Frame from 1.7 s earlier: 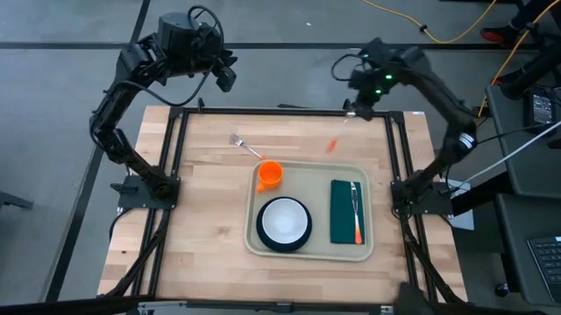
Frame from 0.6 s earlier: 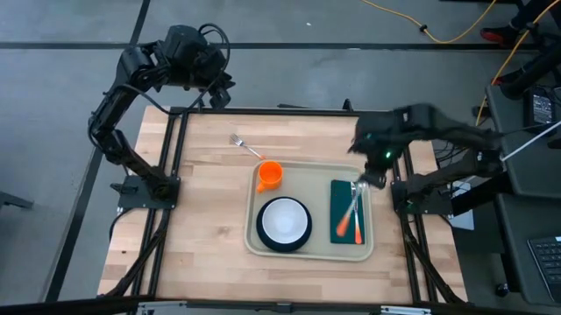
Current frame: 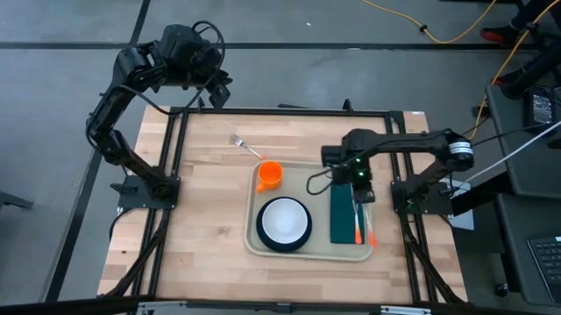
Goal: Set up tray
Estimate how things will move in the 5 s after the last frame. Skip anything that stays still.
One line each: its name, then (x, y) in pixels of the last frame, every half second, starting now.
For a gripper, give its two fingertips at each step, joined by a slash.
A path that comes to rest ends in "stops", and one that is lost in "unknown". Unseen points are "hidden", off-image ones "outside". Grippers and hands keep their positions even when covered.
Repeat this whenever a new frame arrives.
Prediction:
orange-handled spoon: (369, 219) (354, 214) (345, 212) (345, 213) (345, 215) (345, 215) (344, 214) (344, 211) stops
robot's right gripper: (363, 195)/(363, 195) (339, 184)/(339, 184) (344, 186)/(344, 185) (344, 189)/(344, 189) (344, 189)/(344, 189) (344, 191)/(344, 191) (343, 189)/(343, 188) (343, 188)/(343, 188) (343, 189)/(342, 186) (343, 190)/(342, 184) (320, 157)/(320, 149)

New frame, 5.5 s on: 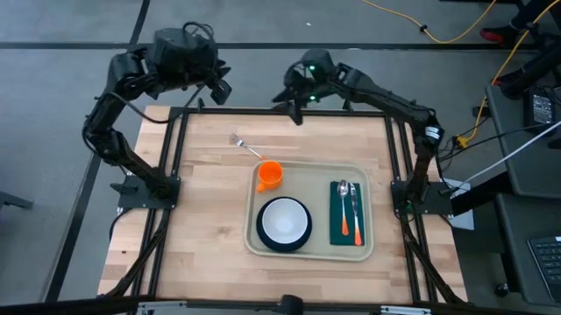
orange-handled fork: (248, 148) (248, 148) (248, 148) (248, 148) (248, 148) (248, 148) (248, 148) (248, 148) (248, 151) (250, 139) (253, 122)
robot's left gripper: (226, 64)/(230, 69) (204, 52)/(209, 58) (202, 53)/(207, 59) (206, 57)/(210, 63) (222, 90)/(224, 95) (237, 126)/(237, 133) (248, 141)/(246, 148) (248, 145)/(246, 153) (250, 149)/(248, 153) (240, 146)/(240, 146) (242, 118)/(242, 118)
robot's right gripper: (272, 111)/(273, 103) (245, 127)/(248, 120) (251, 143)/(254, 136) (250, 151)/(253, 144) (287, 107)/(291, 98) (303, 103)/(308, 94) (309, 109)/(313, 99) (309, 111)/(312, 101) (311, 114)/(314, 104) (321, 107)/(325, 97) (330, 109)/(332, 99)

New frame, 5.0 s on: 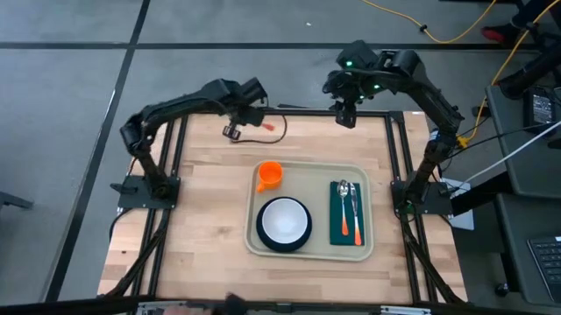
orange-handled fork: (253, 121) (271, 167) (268, 210) (259, 238) (255, 244) (255, 245) (255, 247) (254, 249) (255, 248) (260, 243) (267, 235)
robot's left gripper: (245, 118)/(245, 118) (277, 156)/(277, 156) (272, 212)/(272, 212) (262, 225)/(262, 225) (260, 233)/(260, 233) (258, 236)/(258, 236) (259, 239)/(259, 239) (258, 240)/(258, 240) (258, 240)/(258, 240) stops
robot's right gripper: (330, 109)/(332, 99) (332, 102)/(333, 95) (317, 125)/(316, 120) (297, 169)/(296, 166) (270, 183)/(269, 181) (266, 206)/(266, 204) (261, 209)/(261, 207) (263, 212)/(263, 209) (261, 214)/(262, 213) (264, 220)/(264, 219) (264, 220)/(264, 220)

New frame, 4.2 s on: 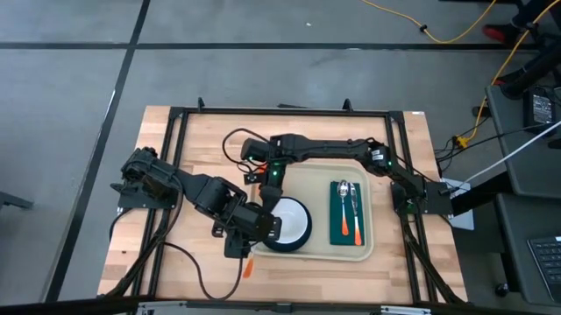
orange-handled fork: (255, 248) (263, 240) (271, 232) (290, 219) (320, 217) (338, 215) (338, 215) (338, 215) (333, 215) (330, 216) (330, 220)
robot's left gripper: (258, 240)/(258, 240) (260, 239)/(260, 239) (264, 239)/(260, 239) (267, 202)/(260, 205) (255, 163)/(252, 169) (251, 135)/(249, 141) (252, 120)/(252, 126) (255, 118)/(254, 124) stops
robot's right gripper: (263, 220)/(264, 218) (264, 220)/(264, 220) (265, 217)/(265, 217) (293, 192)/(293, 192) (319, 189)/(319, 189) (342, 188)/(342, 188) (339, 187)/(339, 187) (337, 190)/(337, 190) (331, 190)/(331, 190) (330, 190)/(330, 190) (332, 195)/(332, 195)

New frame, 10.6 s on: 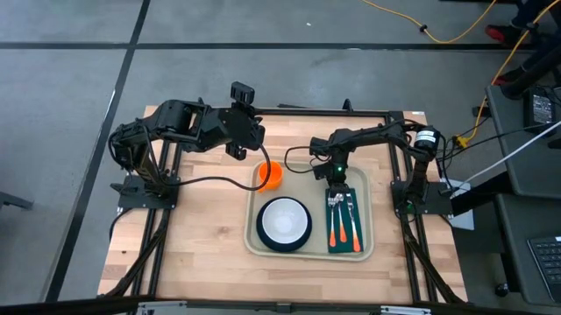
robot's left gripper: (262, 111)/(261, 117) (262, 111)/(261, 117) (262, 111)/(261, 117) (262, 111)/(261, 117) (262, 111)/(261, 117) (262, 111)/(261, 117) (237, 101)/(238, 108) (182, 101)/(184, 108) (163, 112)/(166, 116) (206, 158)/(205, 161) (223, 167)/(222, 171)
robot's right gripper: (333, 196)/(333, 196) (333, 200)/(333, 199) (330, 198)/(330, 197) (329, 197)/(327, 193) (330, 198)/(329, 194) (323, 190)/(322, 186) (309, 141)/(308, 137) (373, 111)/(373, 102) (395, 132)/(397, 125) (396, 148)/(398, 143) (390, 164)/(391, 158)

